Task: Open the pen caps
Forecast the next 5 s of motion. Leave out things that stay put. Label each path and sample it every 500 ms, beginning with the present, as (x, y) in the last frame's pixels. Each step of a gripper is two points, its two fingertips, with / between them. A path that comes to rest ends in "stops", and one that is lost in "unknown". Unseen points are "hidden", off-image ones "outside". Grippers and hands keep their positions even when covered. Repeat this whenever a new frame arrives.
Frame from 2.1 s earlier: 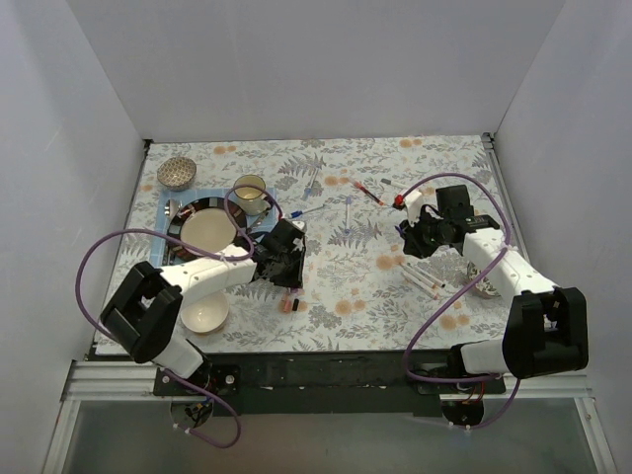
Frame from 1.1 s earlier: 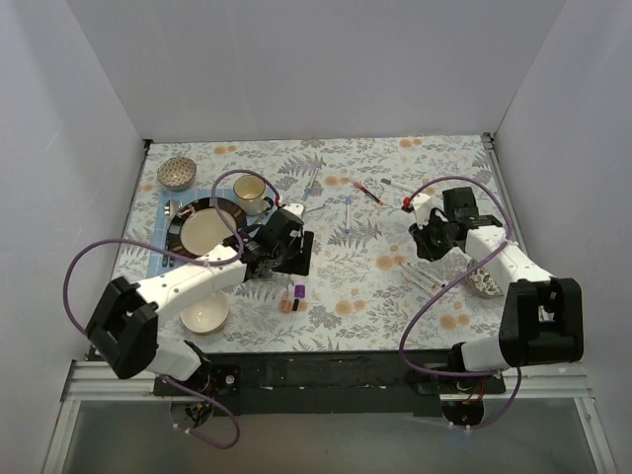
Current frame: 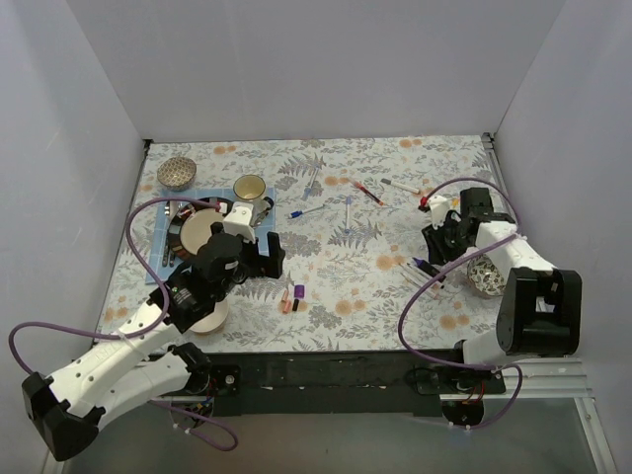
white marker with green tip: hidden hidden hidden hidden hidden (444, 219) (402, 219) (373, 241) (372, 250) stops
green marker cap: hidden hidden hidden hidden hidden (439, 205) (395, 206) (364, 223) hidden hidden hidden
robot's left gripper: (247, 243)/(284, 250) (244, 241)/(281, 248) (244, 241)/(281, 249) (244, 241)/(281, 248) (244, 241)/(281, 248) (251, 241)/(286, 249) (311, 250)/(329, 253) (347, 228)/(364, 230) (360, 221)/(368, 221) (366, 222)/(368, 223) (382, 233)/(384, 233)
robot's right gripper: (430, 261)/(439, 254) (442, 222)/(458, 220) (438, 235)/(454, 235) (446, 237)/(459, 237) (460, 238)/(460, 238) (452, 226)/(452, 226) (404, 239)/(404, 239) (381, 256)/(381, 256) (378, 258)/(378, 258) (378, 258)/(378, 258) (376, 263)/(376, 254)

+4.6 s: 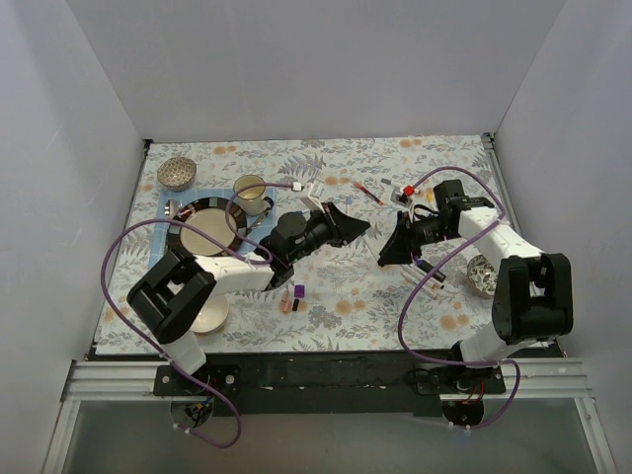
white marker with green tip: (373, 251) (377, 251) (379, 260) (381, 269) hidden hidden hidden (424, 275) stops
robot's left gripper: (367, 223)/(369, 223) (384, 234)/(386, 234) (341, 164)/(344, 164) (308, 155)/(311, 155) (313, 266)/(317, 267) (306, 279)/(310, 280) (306, 283)/(310, 284) (305, 285)/(309, 286) (301, 284)/(309, 285) (291, 263)/(320, 270) (257, 250)/(293, 261)
robot's right gripper: (377, 261)/(378, 255) (376, 259)/(376, 258) (367, 255)/(367, 254) (376, 261)/(376, 260) (403, 248)/(404, 247) (424, 258)/(425, 258) (423, 270)/(427, 266) (422, 271)/(428, 265) (422, 269)/(428, 263) (421, 262)/(429, 254) (431, 210)/(447, 202)

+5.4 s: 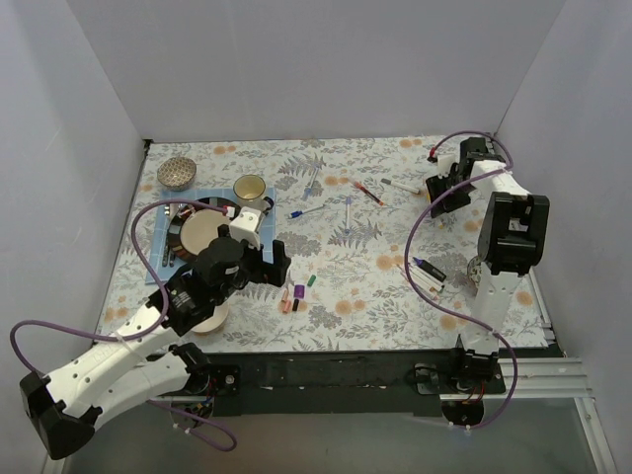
white marker with yellow tip: (434, 209) (439, 216) (426, 221) (386, 231) (349, 252) (330, 264) (330, 264) (331, 264) (334, 265) (343, 262) (356, 255)
yellow marker cap: (430, 197) (431, 202) (417, 206) (377, 216) (338, 247) (317, 272) (317, 272) (318, 272) (320, 271) (327, 261) (341, 247)
robot's left gripper: (254, 247)/(290, 258) (248, 243)/(284, 253) (264, 243)/(295, 248) (318, 237)/(337, 230) (342, 225)/(358, 219) (329, 227)/(352, 225) (264, 209)/(299, 215) (233, 226)/(270, 234) (227, 226)/(264, 233) (230, 227)/(266, 230) (292, 261)/(312, 253)
robot's right gripper: (433, 216)/(446, 211) (440, 219)/(440, 219) (439, 231)/(439, 231) (382, 242)/(382, 242) (367, 249)/(367, 249) (368, 253)/(369, 251) (358, 307)/(349, 284) (330, 273)/(321, 256) (344, 267)/(342, 263) (354, 264)/(354, 264) (363, 260)/(363, 260)

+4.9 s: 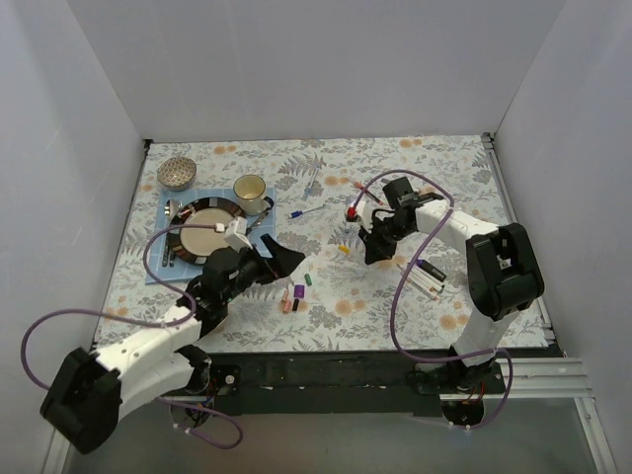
white marker with yellow tip: (358, 256) (351, 256) (352, 258) (353, 259) (355, 258) (357, 263) (365, 261) (388, 245) (416, 263) (424, 272) (425, 275)
robot's left gripper: (281, 260)/(303, 253) (327, 249)/(344, 241) (341, 240)/(350, 238) (345, 236)/(348, 236) (356, 239)/(358, 239) (356, 229)/(359, 228) (298, 147)/(301, 146) (311, 264)/(314, 264) (304, 284)/(308, 284) stops
robot's right gripper: (365, 261)/(365, 261) (356, 260)/(356, 260) (353, 262)/(353, 262) (353, 262)/(353, 261) (351, 268)/(349, 261) (349, 260)/(348, 259) (351, 269)/(350, 268) (385, 256)/(386, 254) (414, 263)/(415, 261) (419, 267)/(422, 263) (419, 266)/(424, 260)

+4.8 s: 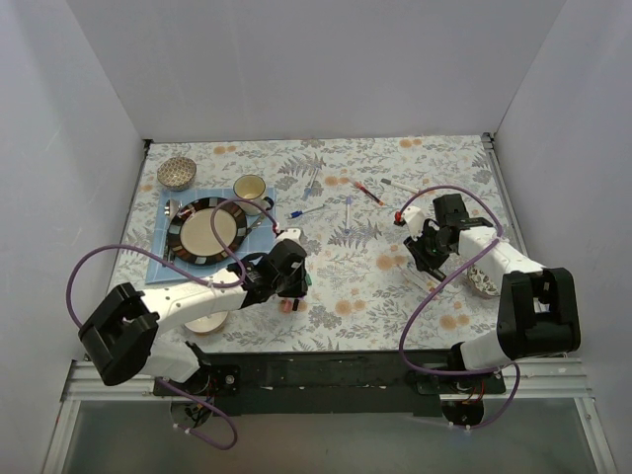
white marker with light blue cap: (348, 214) (348, 214) (348, 214) (348, 214) (348, 214) (348, 214) (348, 214) (348, 214) hidden (362, 236) (358, 239)
robot's left gripper: (302, 287)/(306, 287) (307, 283)/(312, 284) (306, 288)/(310, 289) (304, 283)/(312, 285) (284, 250)/(321, 260) (248, 246)/(286, 256) (245, 242)/(283, 252) (245, 241)/(283, 251) (245, 239)/(282, 247) (284, 251)/(311, 250) (312, 248)/(334, 238)
robot's right gripper: (418, 268)/(423, 262) (419, 263)/(425, 257) (419, 266)/(424, 260) (418, 266)/(424, 259) (403, 265)/(408, 258) (341, 225)/(354, 214) (342, 218)/(355, 211) (351, 220)/(352, 219) (364, 230)/(364, 230) (368, 236)/(368, 236) (361, 243)/(361, 243)

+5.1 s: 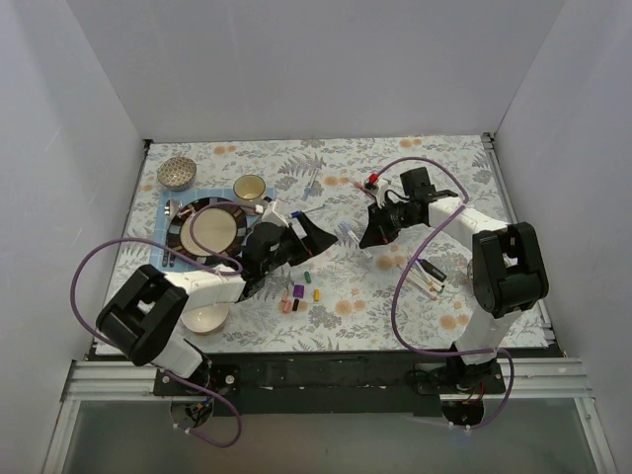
white marker with light blue cap: (357, 240) (354, 245) (336, 254) (324, 261) (324, 261) (324, 261) (329, 260) (357, 252) (367, 239) (370, 233) (371, 230)
robot's left gripper: (315, 248)/(336, 237) (331, 230)/(345, 222) (339, 228)/(352, 222) (299, 210)/(326, 205) (247, 230)/(281, 235) (212, 231)/(247, 232) (217, 232)/(252, 233) (273, 258)/(299, 258) (329, 263)/(352, 260) (368, 253)/(385, 252) (381, 248)/(384, 248)
robot's right gripper: (360, 244)/(360, 244) (355, 247)/(355, 247) (355, 247)/(355, 247) (361, 251)/(361, 251) (336, 241)/(343, 216) (320, 274)/(327, 254) (326, 260)/(326, 258) (356, 250)/(356, 250) (366, 238)/(366, 238) (369, 234)/(369, 234) (370, 230)/(370, 230)

